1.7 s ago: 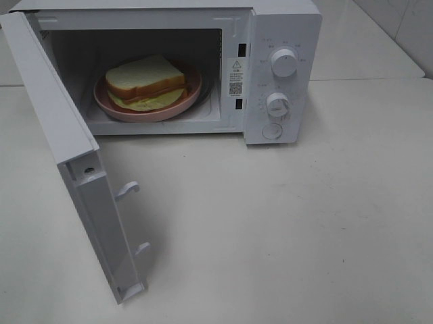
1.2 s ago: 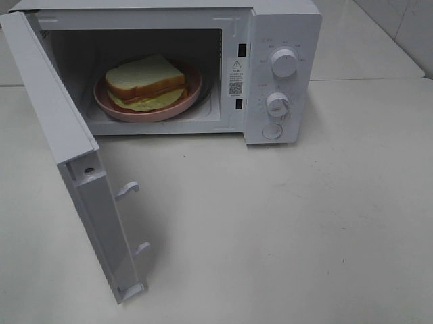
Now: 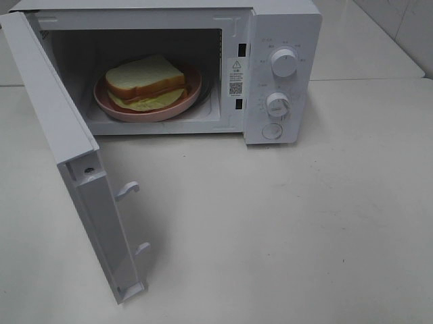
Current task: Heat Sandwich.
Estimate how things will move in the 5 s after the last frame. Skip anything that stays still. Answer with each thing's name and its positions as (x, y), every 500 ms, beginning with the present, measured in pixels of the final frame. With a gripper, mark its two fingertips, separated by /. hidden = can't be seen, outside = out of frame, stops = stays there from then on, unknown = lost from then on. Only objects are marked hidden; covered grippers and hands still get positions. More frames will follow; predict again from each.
white microwave door: (71, 150) (71, 150) (71, 150) (71, 150) (71, 150) (71, 150) (71, 150) (71, 150) (78, 142) (115, 104) (137, 81)
left gripper: outside outside outside outside outside outside outside outside (32, 97)/(29, 87) (81, 86)/(78, 75) (127, 75)/(124, 65)

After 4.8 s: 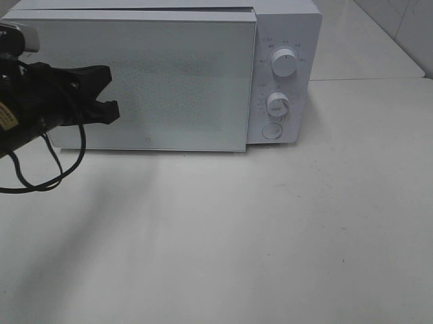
left gripper: (110, 78)/(107, 68) (153, 69)/(150, 59) (195, 60)/(193, 50) (208, 61)/(206, 52) (201, 68)/(200, 60) (182, 100)/(181, 93) (146, 168)/(143, 162) (79, 200)/(75, 196) (26, 193)/(22, 190) outside outside

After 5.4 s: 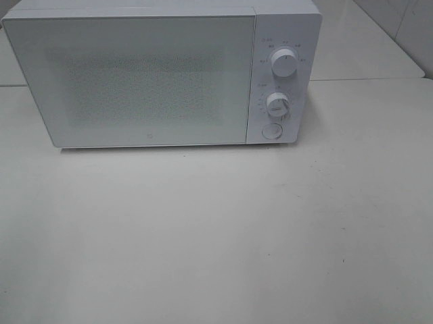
right gripper: outside outside outside outside outside outside outside outside outside (412, 108)/(414, 96) (377, 103)/(381, 91)

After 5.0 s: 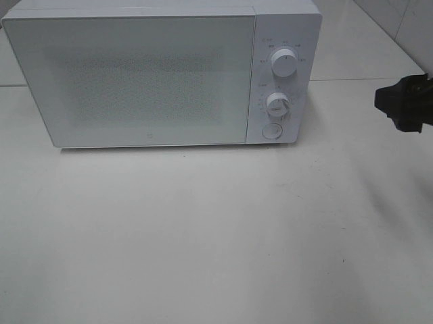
right gripper: (375, 103)/(379, 90) (338, 103)/(346, 93) (306, 101)/(321, 96) (287, 103)/(309, 103) (274, 106)/(302, 107) (264, 103)/(295, 105) (257, 103)/(293, 105) (257, 101)/(294, 103) (261, 101)/(292, 103) (266, 103)/(289, 104) (266, 101)/(288, 105)

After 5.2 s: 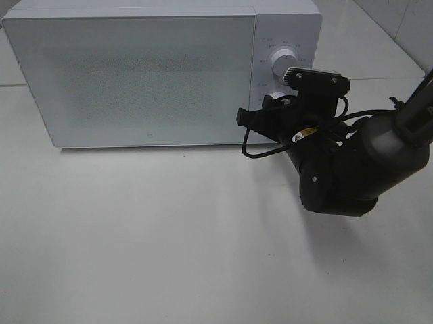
right gripper: (267, 101)/(288, 106) (269, 97)/(286, 111) (276, 94)/(279, 114) (280, 93)/(275, 115) (282, 94)/(273, 114) (283, 94)/(273, 114) (287, 94)/(279, 121) (293, 94)/(286, 129) (288, 92)/(292, 138) (268, 118)/(285, 133) (257, 177)/(260, 167)

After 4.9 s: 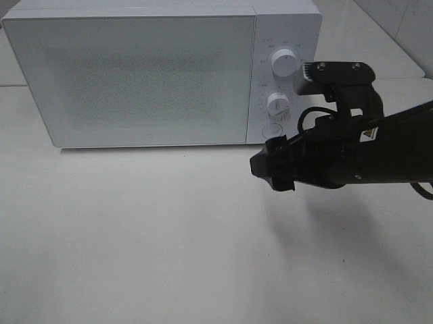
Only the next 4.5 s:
right gripper: (252, 169)/(256, 158) (273, 212)/(273, 202) (336, 243)/(332, 232) outside outside outside outside outside outside outside

